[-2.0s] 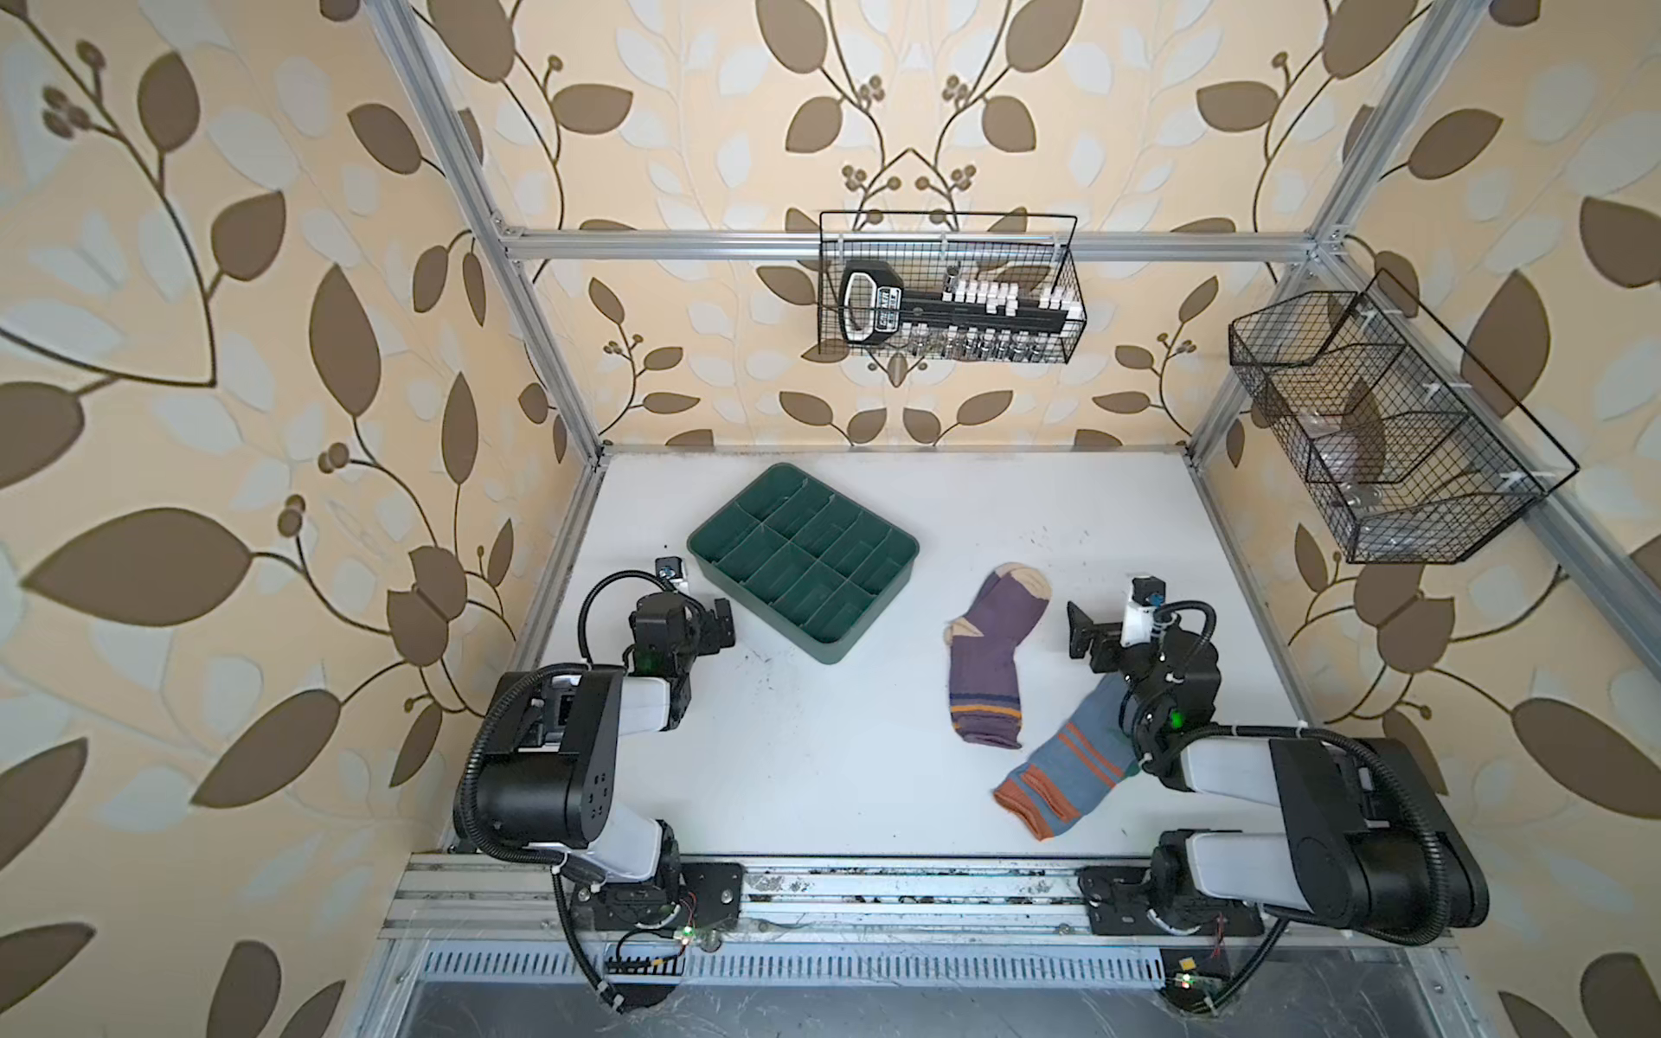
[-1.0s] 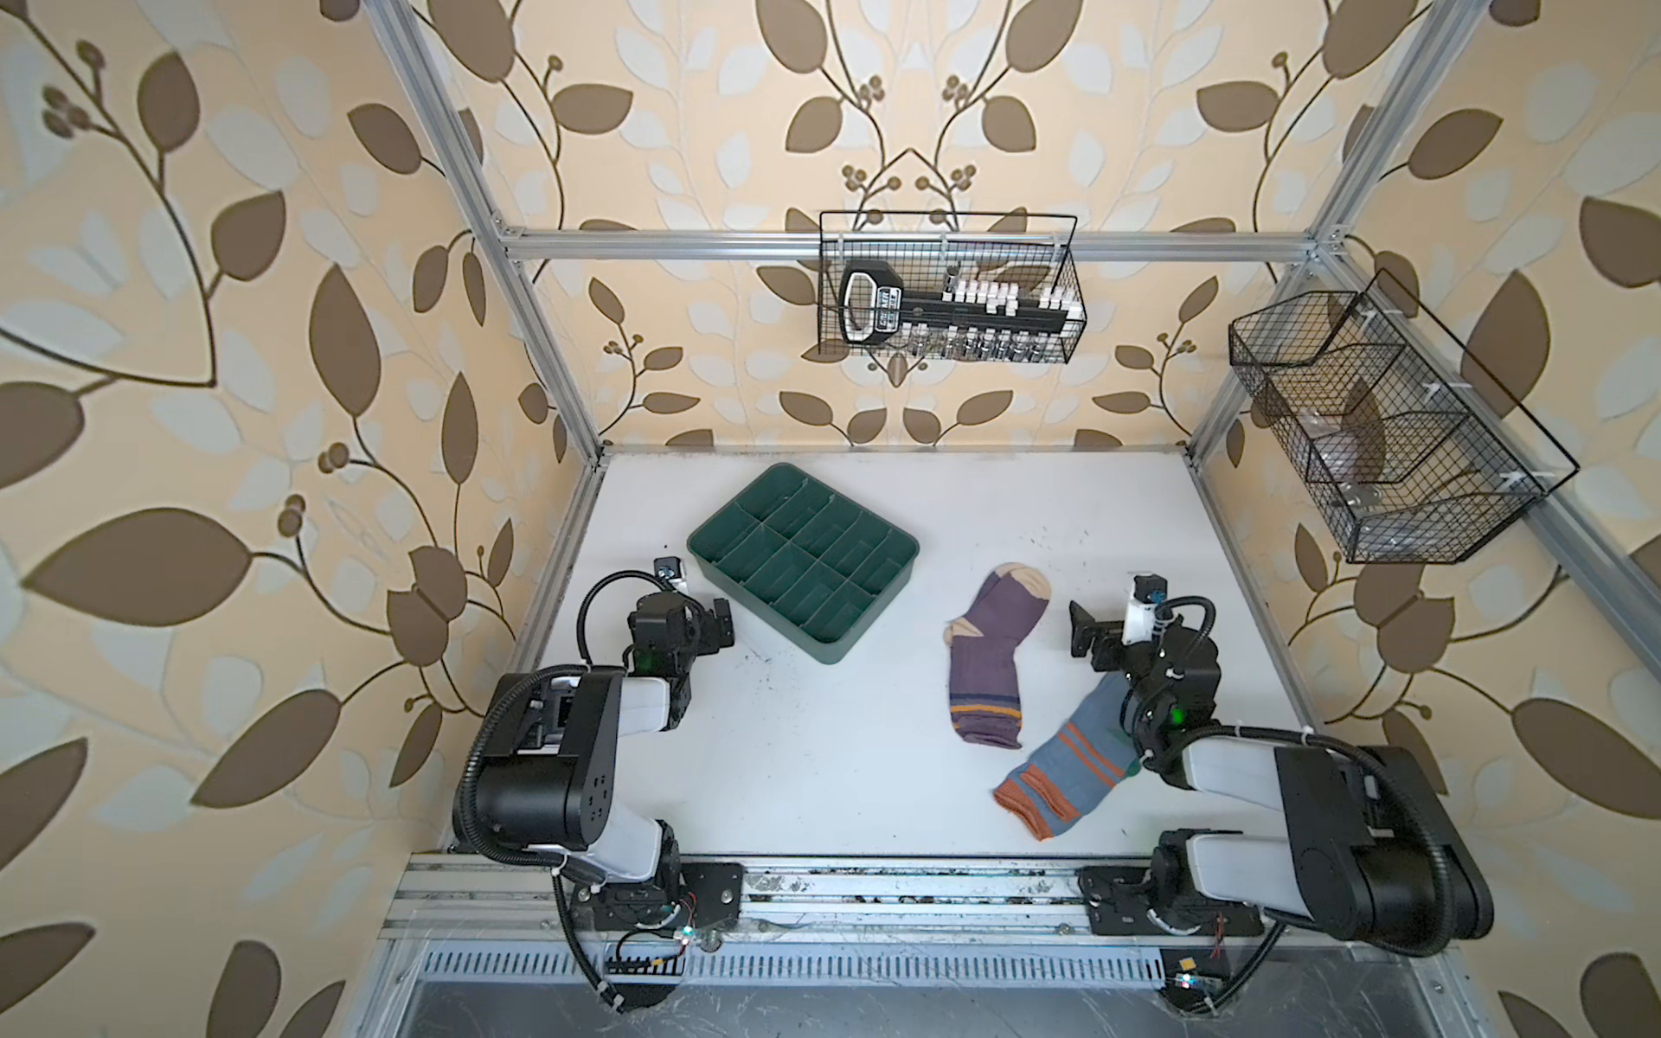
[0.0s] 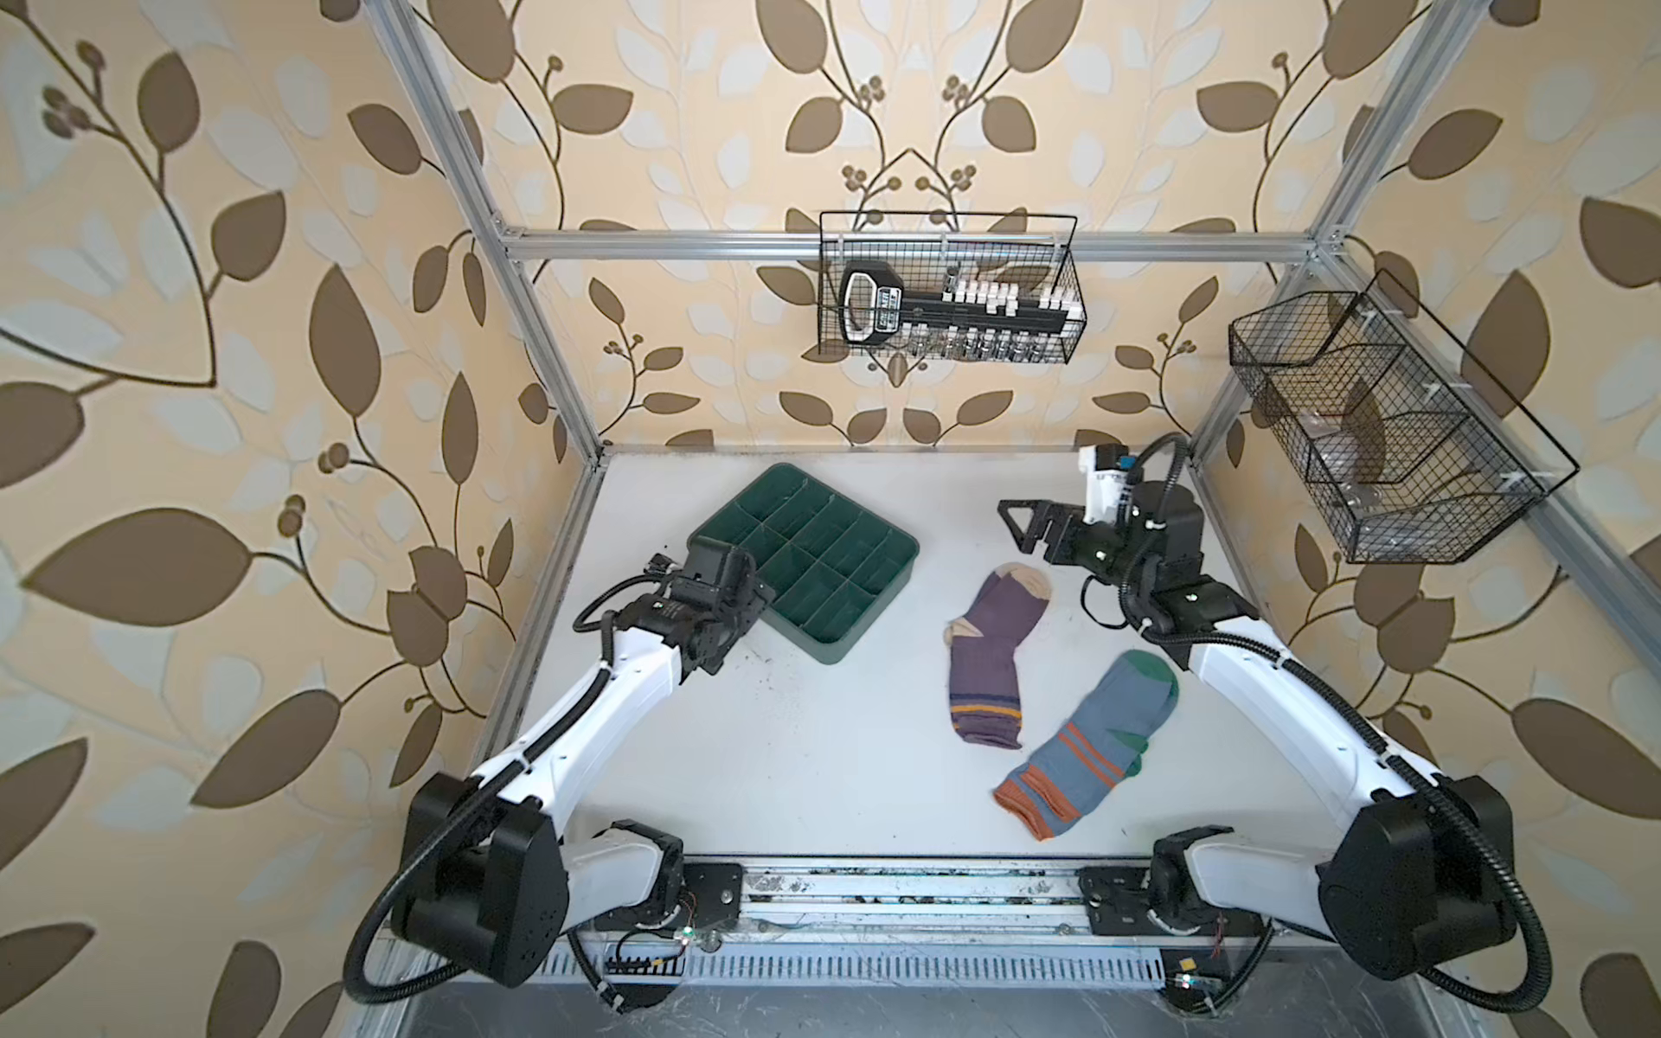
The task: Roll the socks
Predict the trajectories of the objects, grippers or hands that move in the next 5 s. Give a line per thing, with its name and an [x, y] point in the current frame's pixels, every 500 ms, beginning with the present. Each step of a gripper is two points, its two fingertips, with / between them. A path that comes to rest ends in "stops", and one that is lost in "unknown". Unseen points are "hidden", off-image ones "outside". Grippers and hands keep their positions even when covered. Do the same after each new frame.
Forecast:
green compartment tray: [805, 558] [808, 558] [815, 558] [812, 558] [797, 573] [784, 581] [748, 588] stops
robot's left gripper: [715, 638]/[753, 588] [747, 620]/[777, 584] [751, 603]/[759, 596] [744, 562]/[746, 562] [745, 560]/[747, 560] [714, 562]/[716, 562] [652, 568]/[682, 566] [755, 525]/[810, 534] [828, 610]/[880, 633] [831, 605]/[883, 635] [854, 582]/[908, 593]
robot's right gripper: [1006, 504]/[1052, 510] [952, 575]/[1006, 564] [963, 583]/[1021, 571] [984, 581]/[1048, 575] [991, 594]/[1051, 597] [979, 600]/[1037, 603] [986, 597]/[1044, 602] [990, 607]/[1047, 618] [967, 605]/[1022, 617] [927, 572]/[977, 585] [996, 610]/[1049, 627]

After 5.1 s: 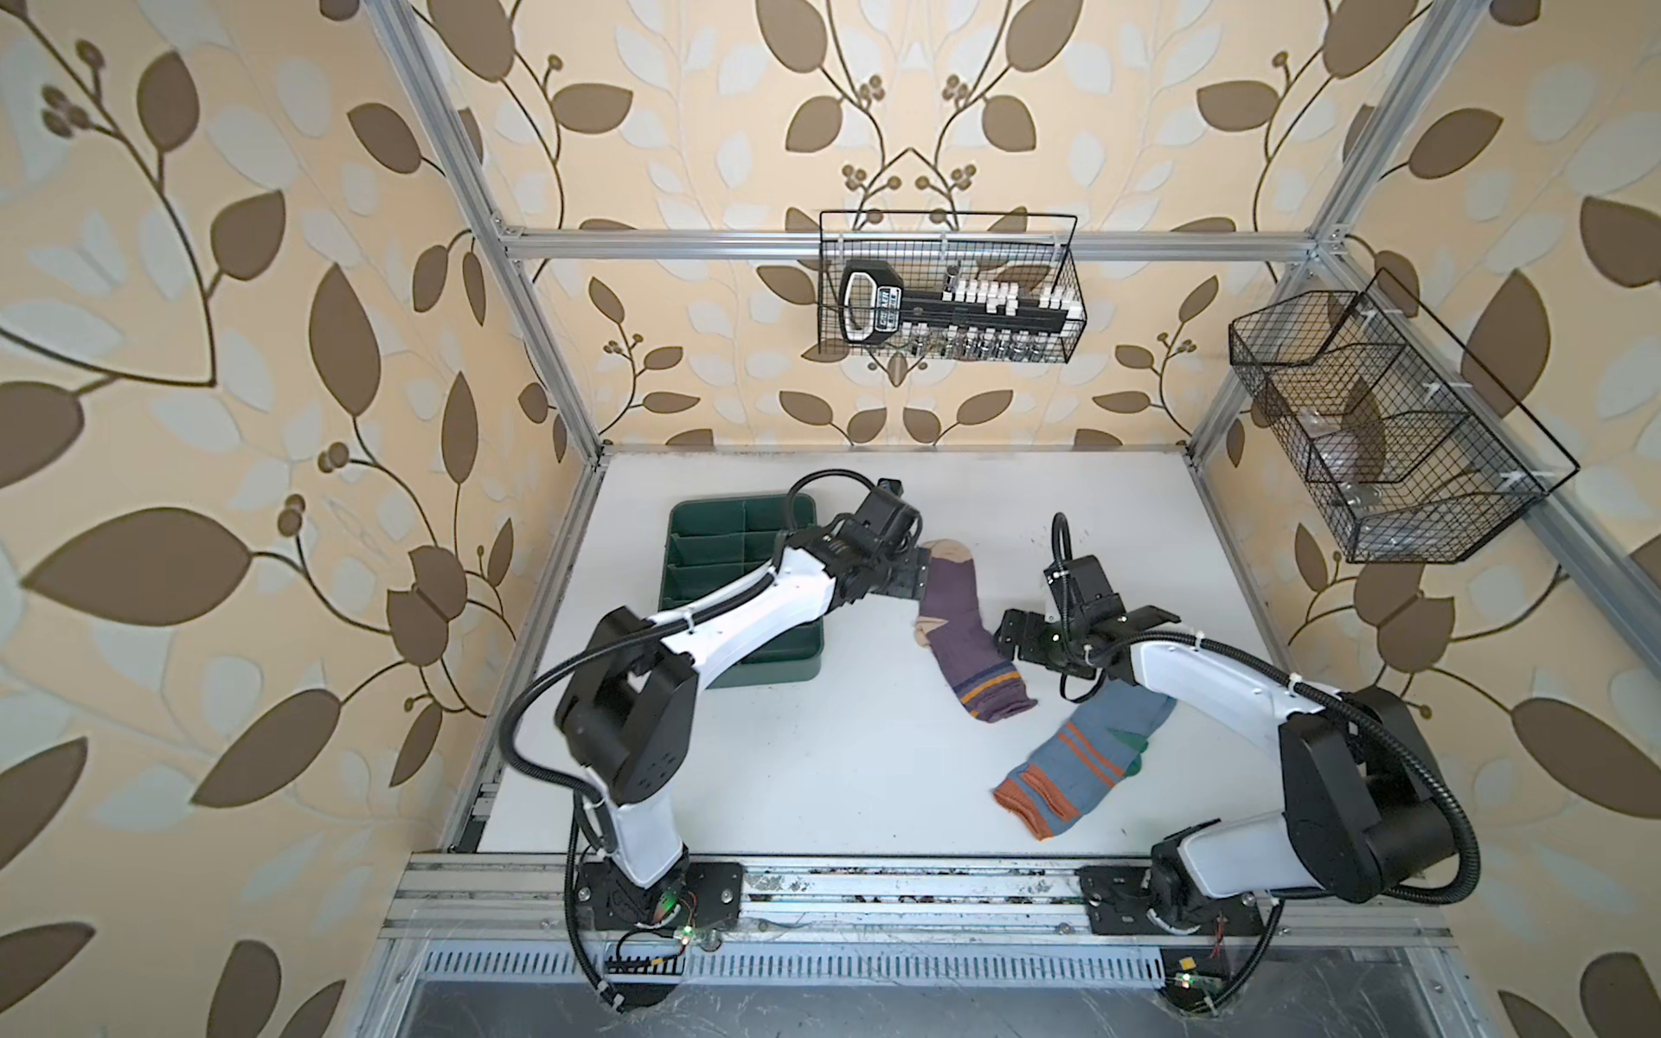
robot's left gripper: [868, 565]/[922, 573] [896, 566]/[927, 571] [899, 558]/[917, 560] [910, 552]/[911, 552] [901, 543]/[902, 543] [894, 539]/[895, 540] [895, 527]/[898, 527] [879, 550]/[906, 557] [875, 557]/[901, 563] [897, 549]/[911, 552] [905, 554]/[906, 554]
robot's right gripper: [996, 638]/[1051, 653] [992, 663]/[1050, 672] [987, 667]/[1044, 673] [976, 659]/[1033, 662] [949, 649]/[1007, 645] [951, 659]/[1009, 652] [960, 677]/[1020, 668] stops

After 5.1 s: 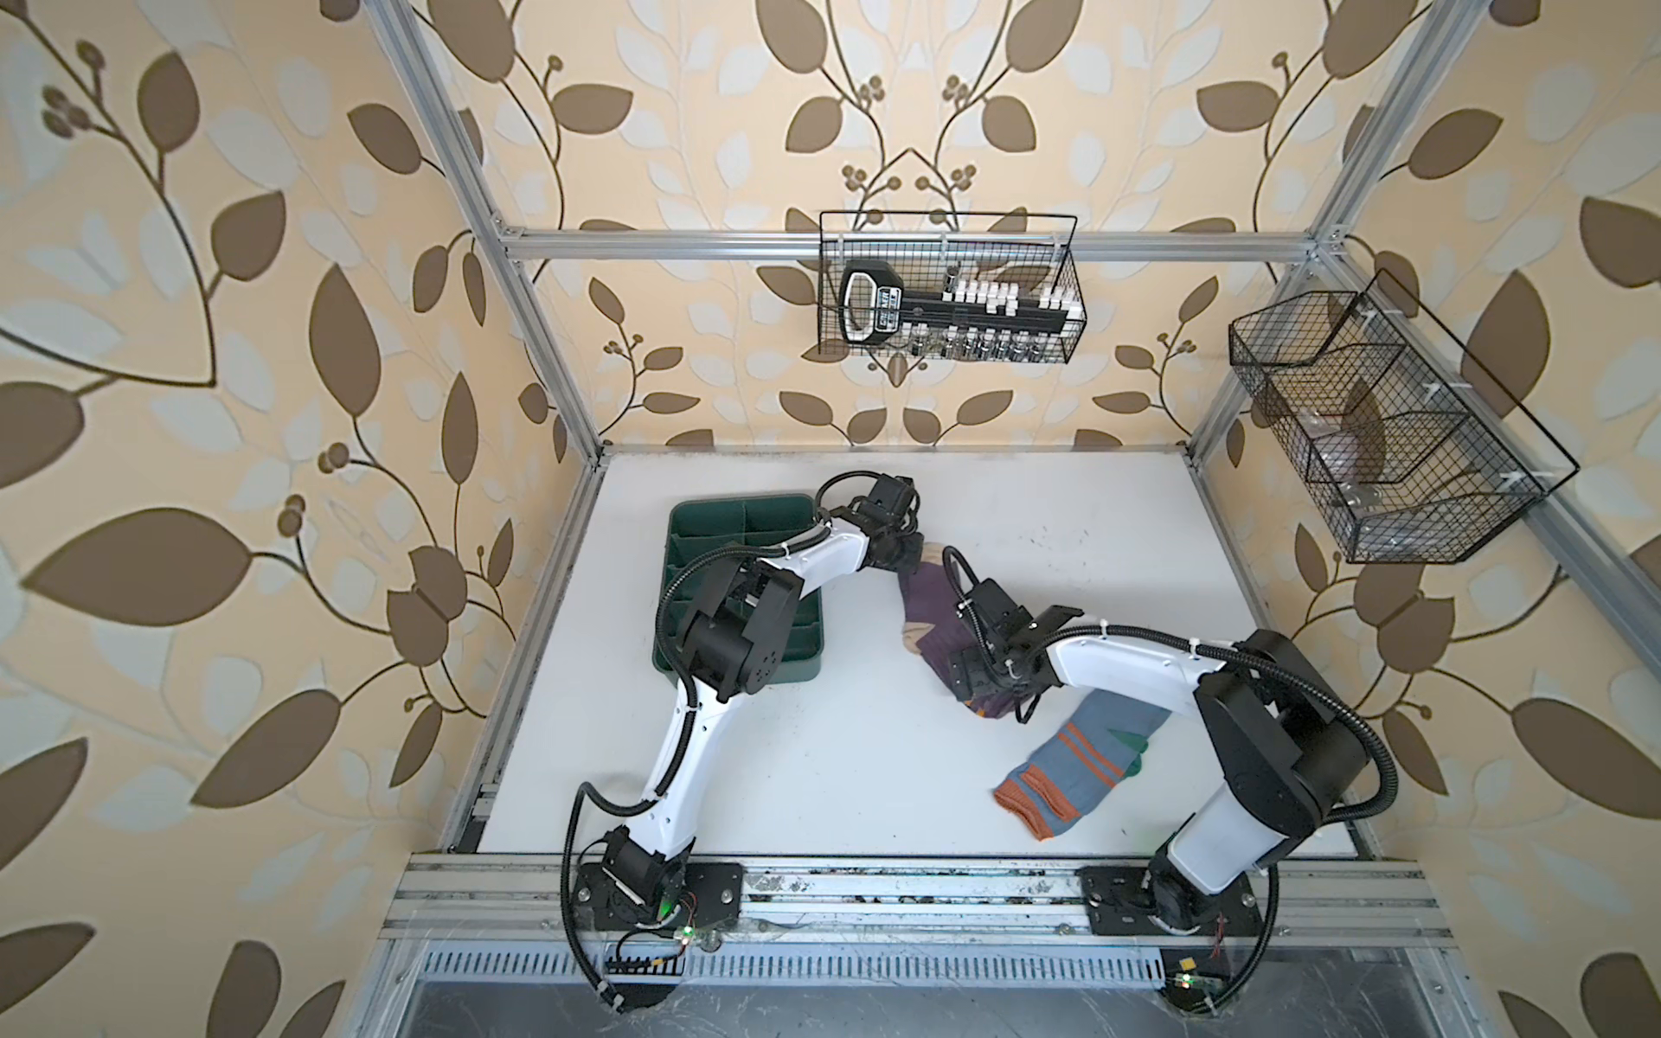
robot's left gripper: [905, 554]/[906, 554] [905, 554]/[906, 554] [902, 553]/[903, 553] [902, 553]/[903, 553] [902, 553]/[903, 553] [908, 539]/[908, 539] [906, 535]/[908, 535] [922, 521]/[922, 521] [884, 519]/[934, 530] [802, 431]/[863, 428] [757, 513]/[823, 516]
robot's right gripper: [962, 679]/[1021, 668] [976, 657]/[1036, 655] [999, 685]/[1049, 694] [977, 685]/[1026, 702] [992, 701]/[1009, 709] [1000, 707]/[1001, 708] [1002, 715]/[1004, 716] [994, 717]/[999, 719] [972, 697]/[1024, 712] [957, 622]/[1015, 629] [907, 685]/[963, 679]

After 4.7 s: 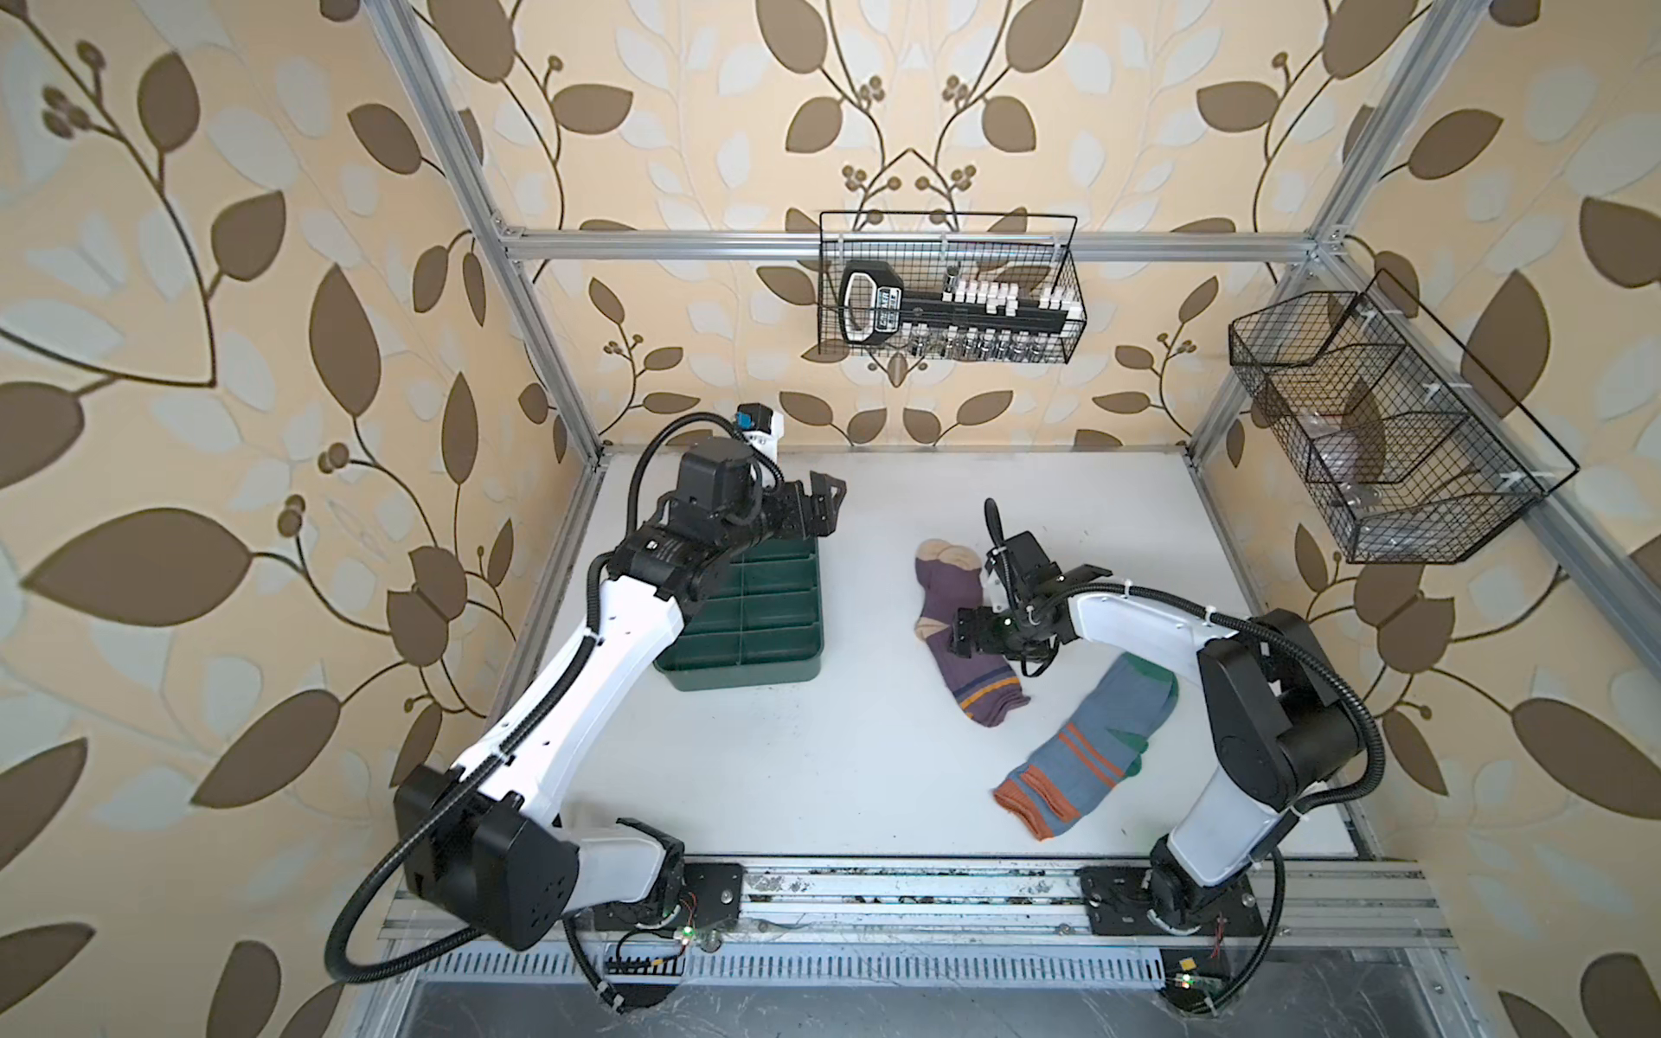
purple striped sock: [963, 636] [930, 654] [912, 663] [914, 662] [914, 662] [916, 660] [919, 658] stops
robot's left gripper: [777, 485]/[841, 485] [773, 528]/[837, 545] [788, 607]/[840, 666] [766, 652]/[805, 716] [767, 657]/[801, 713] [778, 620]/[803, 672] [867, 706]/[866, 762] [892, 738]/[890, 771] [893, 730]/[893, 750] [900, 735]/[900, 737] [905, 747]/[905, 749]
robot's right gripper: [950, 646]/[1007, 650] [885, 710]/[940, 700] [905, 742]/[937, 688] [906, 793]/[910, 733] [886, 744]/[887, 733] [878, 741]/[878, 739] [904, 735]/[905, 734] [910, 734]/[911, 733] [910, 734]/[911, 733] [915, 728]/[918, 721] [1032, 552]/[1045, 547]

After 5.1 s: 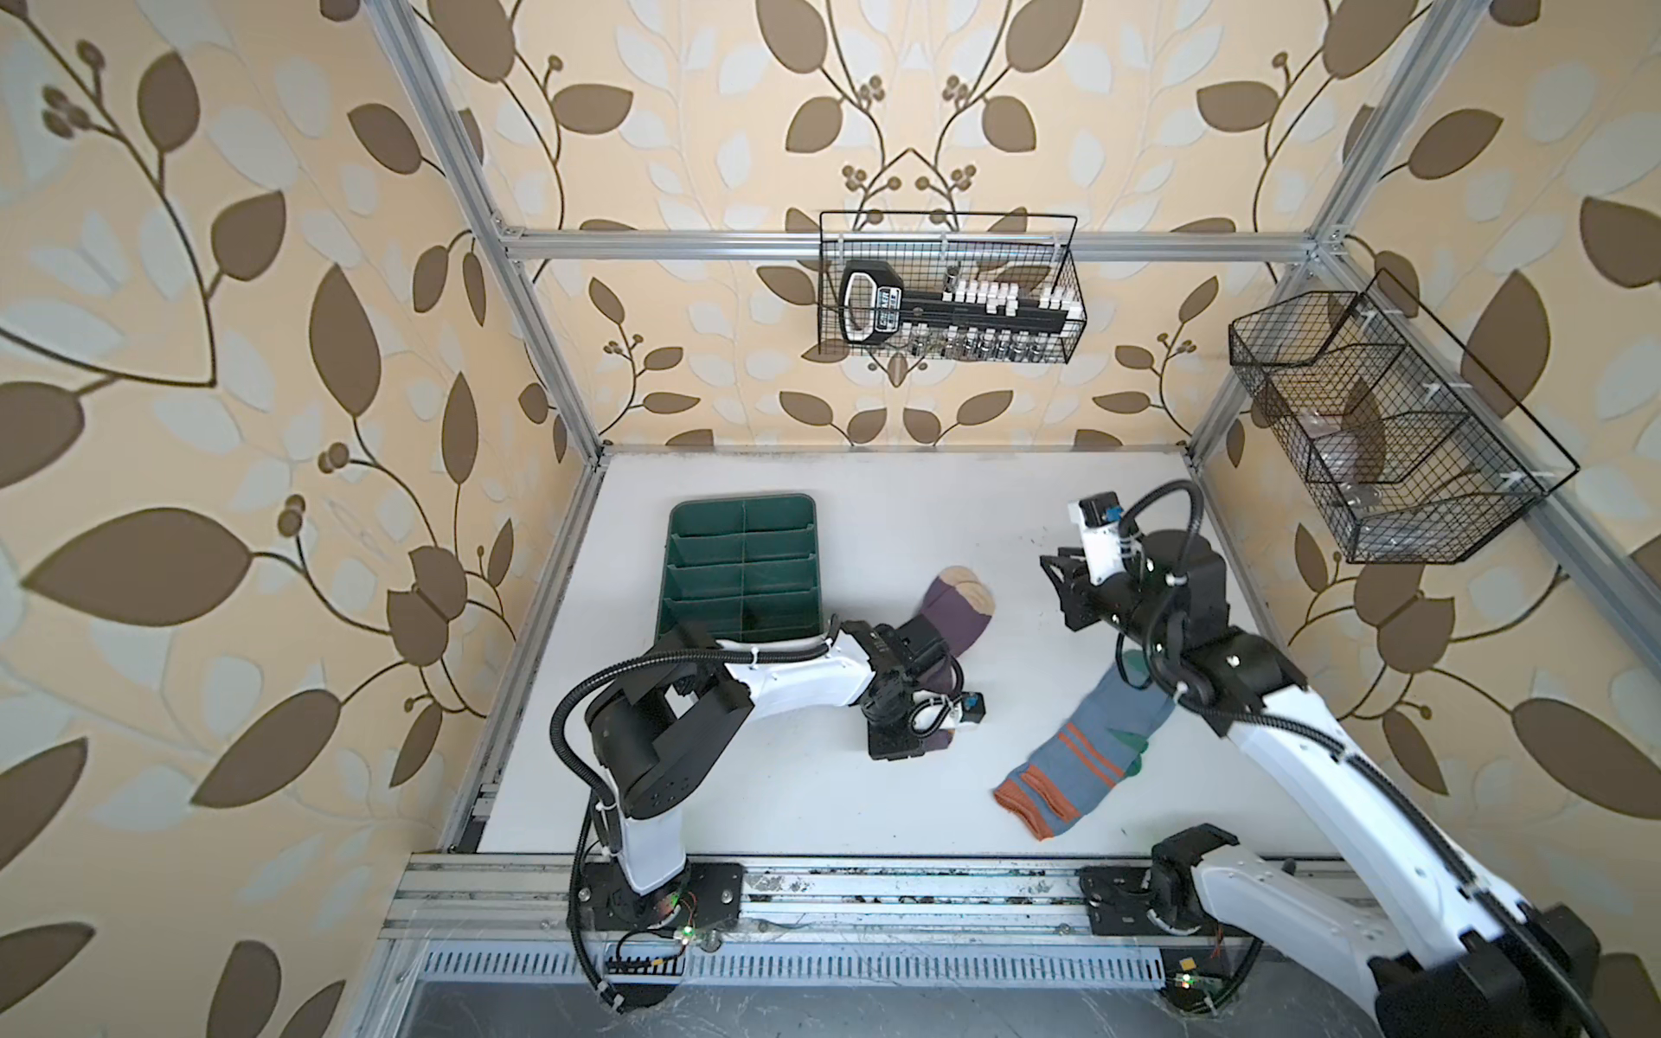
robot's left gripper: [909, 745]/[909, 747] [912, 732]/[913, 734] [912, 734]/[913, 735] [910, 729]/[912, 733] [828, 606]/[840, 622] [809, 619]/[824, 671] [900, 744]/[891, 782] [921, 724]/[918, 751] [920, 730]/[919, 734] stops
robot's right gripper: [1041, 559]/[1058, 553] [939, 736]/[944, 698] [938, 735]/[937, 710] [934, 720]/[934, 717] [947, 746]/[947, 743] [939, 744]/[940, 741] [940, 742]/[940, 740] [940, 742]/[940, 740] [940, 741]/[940, 739] [984, 606]/[993, 594] [987, 621]/[1000, 603]

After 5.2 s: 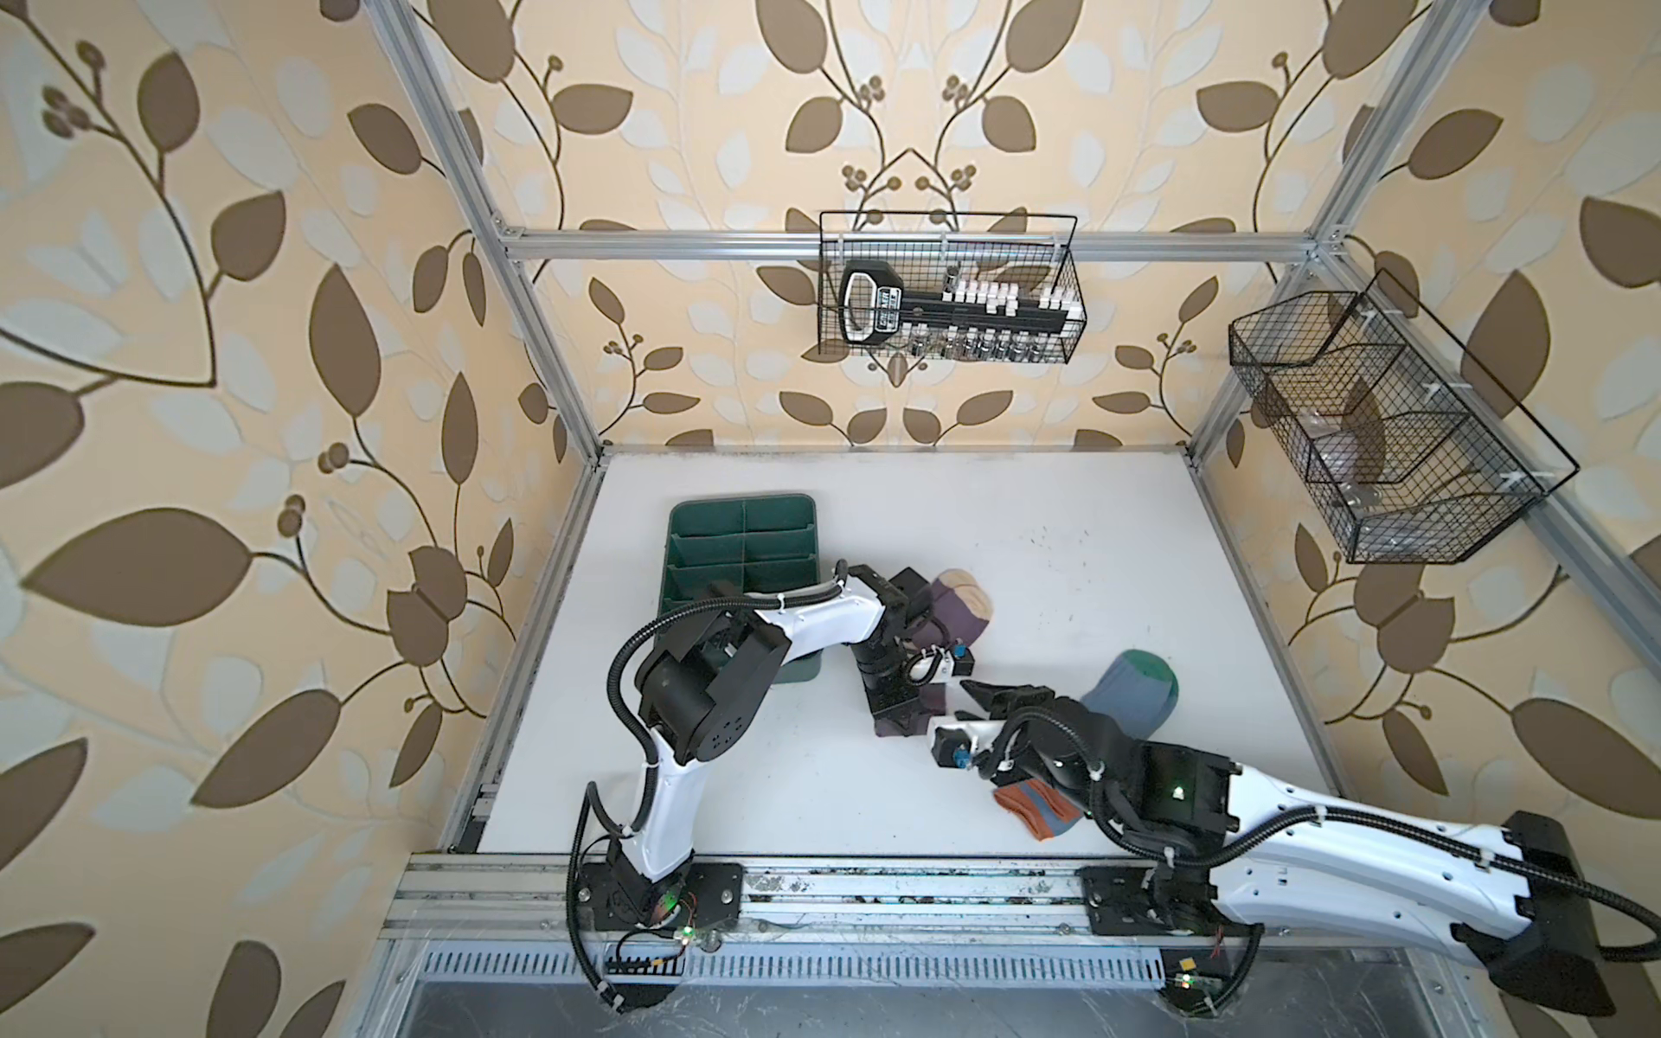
robot's left gripper: [909, 731]/[909, 734] [913, 734]/[914, 737] [908, 727]/[912, 738] [859, 620]/[891, 677] [724, 535]/[792, 578] [868, 685]/[873, 758] [901, 741]/[900, 794] [906, 751]/[906, 756] [894, 735]/[895, 740] stops
robot's right gripper: [959, 711]/[964, 682] [938, 749]/[935, 724] [924, 726]/[924, 724] [931, 746]/[930, 744] [935, 758]/[935, 756] [936, 754]/[936, 752] [936, 754]/[936, 753] [938, 751]/[938, 748] [977, 639]/[985, 628] [952, 647]/[971, 618] [925, 747]/[923, 723]

